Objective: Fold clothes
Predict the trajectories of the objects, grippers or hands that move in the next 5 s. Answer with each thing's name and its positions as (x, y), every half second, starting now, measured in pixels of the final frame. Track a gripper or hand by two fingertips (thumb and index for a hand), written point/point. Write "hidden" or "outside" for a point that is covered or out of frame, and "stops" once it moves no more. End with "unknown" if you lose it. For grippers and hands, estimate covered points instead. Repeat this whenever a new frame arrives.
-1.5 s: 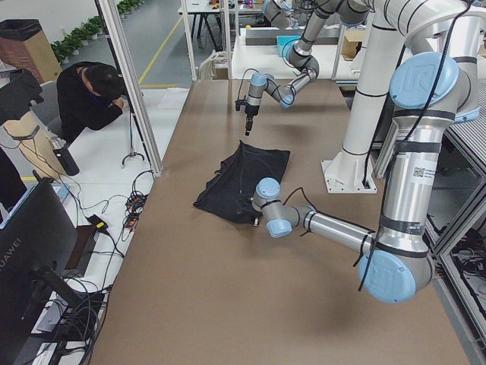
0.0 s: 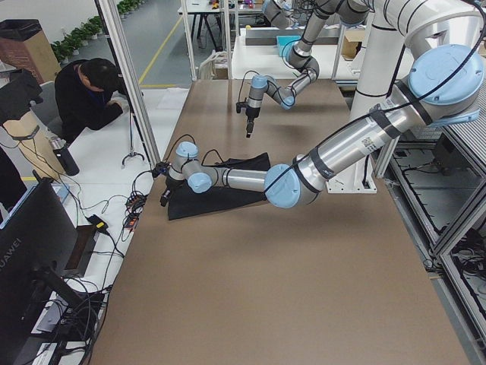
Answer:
black shirt: (222, 188) (222, 188) (222, 188) (222, 188) (222, 188) (224, 186) (231, 180) (238, 174) stops
left gripper: (162, 205)/(165, 206) (159, 208)/(162, 210) (157, 212)/(160, 214) (156, 214)/(159, 216) (156, 214)/(159, 216) (156, 215)/(160, 217) (157, 215)/(161, 218) (158, 215)/(162, 218) stops
right gripper: (247, 138)/(250, 138) (244, 146)/(247, 146) (240, 154)/(245, 153) (240, 159)/(244, 158) (243, 159)/(246, 159) (248, 159)/(250, 159) (258, 155)/(260, 155) (268, 151)/(270, 151) (266, 150)/(269, 150) (264, 149)/(267, 150) (267, 153)/(271, 153)

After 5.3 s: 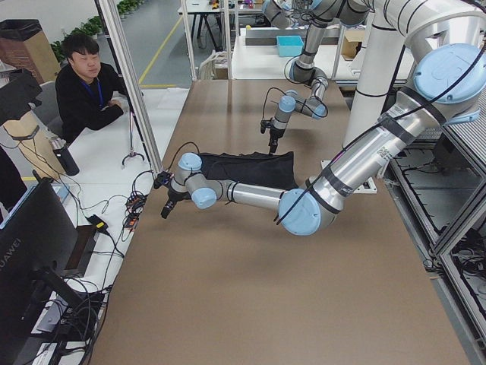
right gripper: (270, 155)/(273, 155) (258, 157)/(261, 157) (251, 154)/(254, 154) (248, 147)/(252, 146) (252, 146)/(256, 145) (264, 153)/(267, 152) (271, 156)/(275, 155) (278, 159)/(283, 158) stops

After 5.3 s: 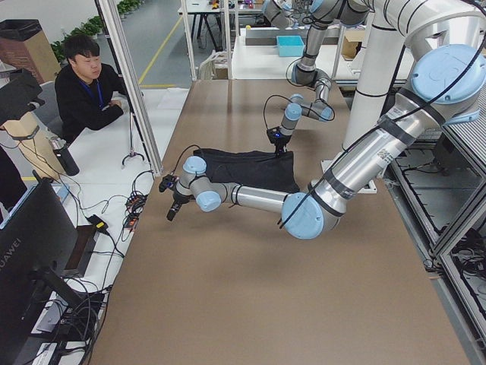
right gripper: (276, 157)/(279, 157) (277, 151)/(280, 151) (275, 150)/(278, 150) (271, 152)/(275, 151) (267, 153)/(271, 153) (262, 152)/(265, 152) (256, 150)/(259, 149) (250, 146)/(254, 146) (246, 147)/(251, 146) (244, 150)/(248, 149) (241, 153)/(246, 152)
hand on the left: (116, 100)/(109, 105) (116, 100)/(109, 105) (116, 100)/(109, 105) (116, 100)/(109, 105) (116, 100)/(109, 105) (117, 100)/(111, 104) (119, 97)/(116, 101) (121, 93)/(123, 98) (120, 92)/(124, 97) (119, 93)/(122, 99) (117, 93)/(120, 100)

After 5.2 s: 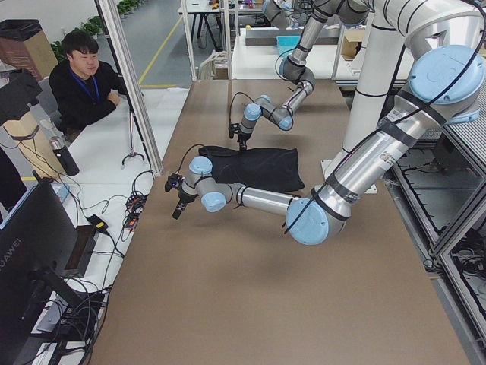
left gripper: (173, 217)/(177, 220) (173, 217)/(177, 219) (173, 216)/(177, 219) (173, 216)/(177, 218) (174, 217)/(178, 219) (191, 209)/(196, 210) (211, 200)/(216, 202) (254, 197)/(259, 200) (290, 194)/(295, 197) (296, 193)/(302, 196) (299, 191)/(304, 193)
right gripper: (240, 154)/(245, 154) (234, 154)/(238, 153) (228, 153)/(232, 152) (224, 152)/(227, 152) (221, 151)/(224, 151) (226, 144)/(229, 144) (231, 137)/(235, 137) (250, 143)/(255, 144) (265, 148)/(271, 150) stops

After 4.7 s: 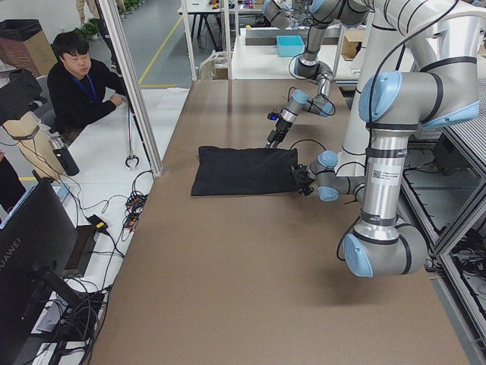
black shirt: (246, 171) (246, 171) (246, 171) (246, 171) (246, 171) (245, 171) (245, 171) (253, 171) (258, 170) (249, 171) (244, 172)
left gripper: (299, 192)/(306, 195) (298, 189)/(303, 192) (298, 189)/(301, 191) (298, 188)/(300, 189) (297, 187)/(300, 189) (296, 186)/(299, 187) (296, 183)/(298, 185) (299, 175)/(302, 177) (299, 167)/(301, 168) (276, 162)/(279, 163) (250, 167)/(254, 168)
right gripper: (266, 148)/(272, 150) (268, 148)/(274, 150) (273, 152)/(279, 153) (278, 155)/(284, 156) (280, 159)/(285, 159) (281, 157)/(285, 157) (282, 154)/(285, 154) (290, 144)/(293, 144) (294, 135)/(296, 136) (277, 137)/(280, 137) (260, 139)/(263, 140)

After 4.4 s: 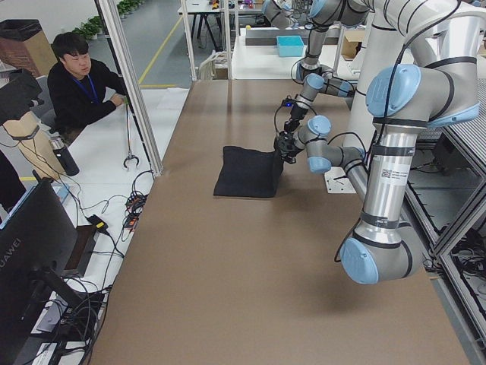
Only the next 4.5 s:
black shirt: (250, 171) (245, 172) (240, 173) (235, 173) stops
long reacher grabber tool: (128, 133) (128, 133) (128, 133) (128, 133) (128, 133) (127, 126) (126, 119) (125, 117) (125, 115) (124, 113)
left gripper: (283, 160)/(285, 162) (256, 165)/(259, 167) (229, 170)/(234, 171) (202, 175)/(209, 176) (200, 177)/(207, 178) (199, 180)/(205, 180) (198, 185)/(203, 186) (185, 235)/(190, 237) (171, 285)/(177, 288) (158, 335)/(164, 339)
right gripper: (281, 136)/(283, 137) (264, 138)/(267, 139) (246, 141)/(251, 142) (229, 143)/(234, 144) (243, 150)/(248, 152) (230, 149)/(235, 151) (218, 146)/(222, 148) (225, 122)/(229, 123) (231, 97)/(237, 98) (238, 72)/(244, 72)

